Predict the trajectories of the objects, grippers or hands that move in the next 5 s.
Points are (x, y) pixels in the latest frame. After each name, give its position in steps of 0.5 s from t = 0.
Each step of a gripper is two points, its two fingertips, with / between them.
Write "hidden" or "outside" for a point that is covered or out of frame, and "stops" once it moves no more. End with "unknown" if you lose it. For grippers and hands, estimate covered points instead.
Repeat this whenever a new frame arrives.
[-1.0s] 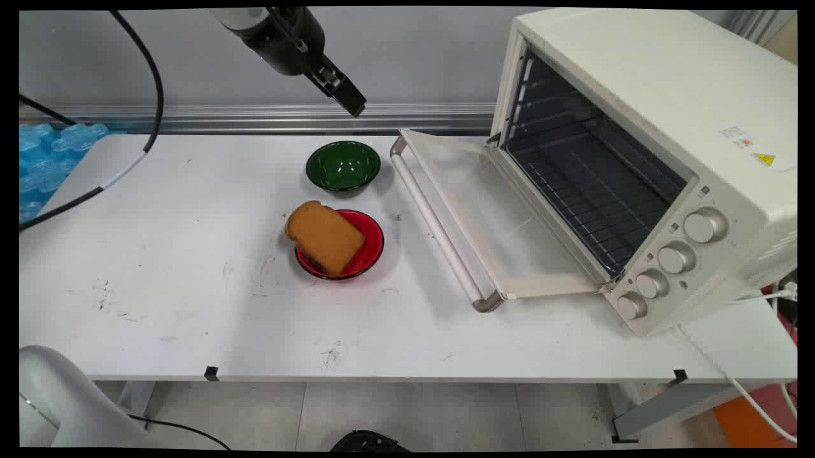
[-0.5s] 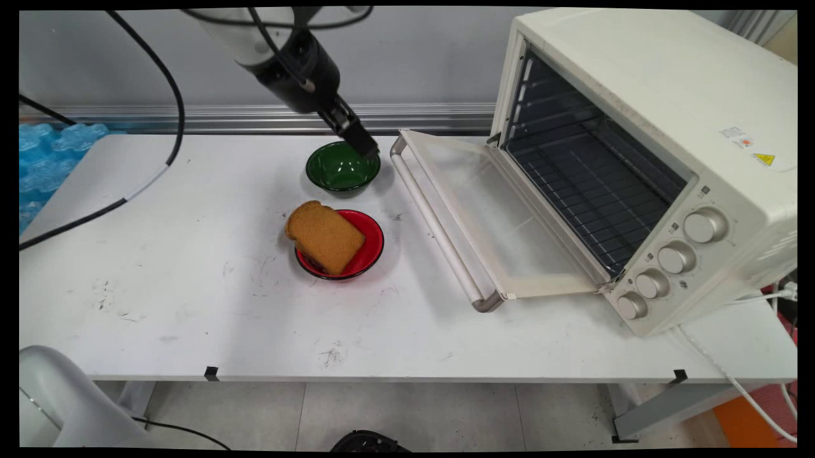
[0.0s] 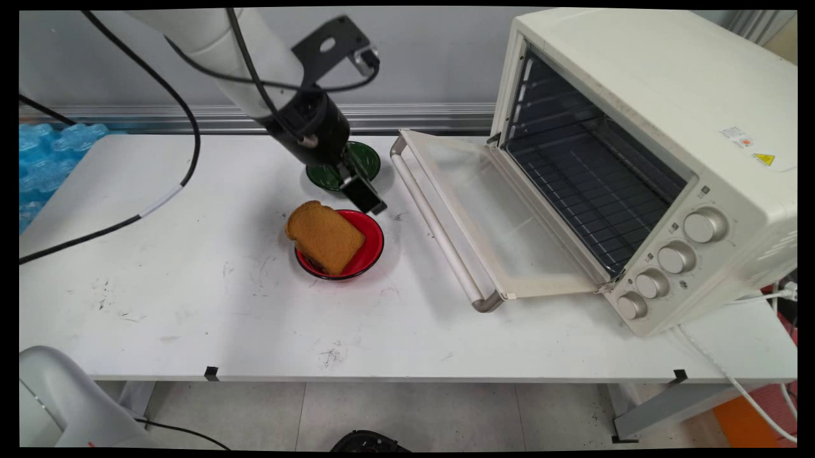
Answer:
toaster oven glass door: (490, 214) (490, 214) (490, 214) (490, 214) (490, 214) (490, 214) (492, 213) (495, 210) (502, 204) (507, 199) (510, 196)
black robot gripper: (373, 214)/(385, 206) (383, 241)/(394, 234) (397, 257)/(410, 249) (409, 261)/(422, 253) (411, 255)/(425, 244) (416, 252)/(429, 241) (421, 248)/(433, 238) (426, 241)/(439, 231) (434, 228)/(447, 219) (439, 217)/(453, 207) (446, 212)/(460, 203)

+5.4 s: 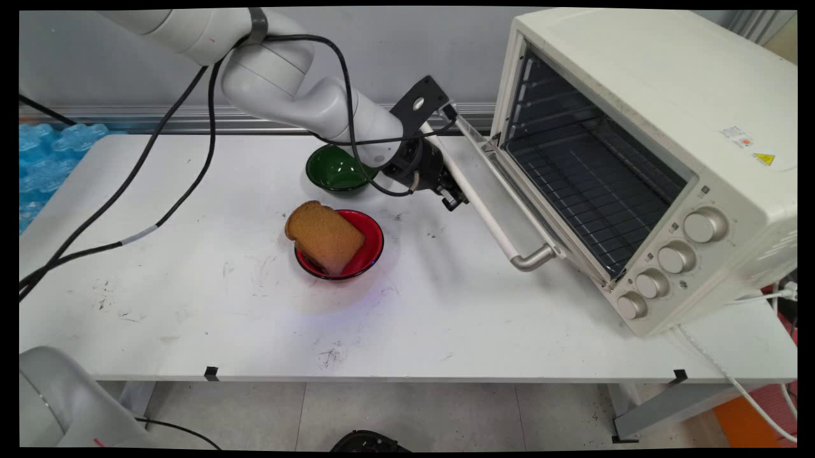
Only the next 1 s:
toaster oven glass door: (513, 193) (522, 188) (534, 182)
black robot gripper: (452, 209)/(465, 200) (463, 198)/(477, 189) (478, 186)/(492, 177)

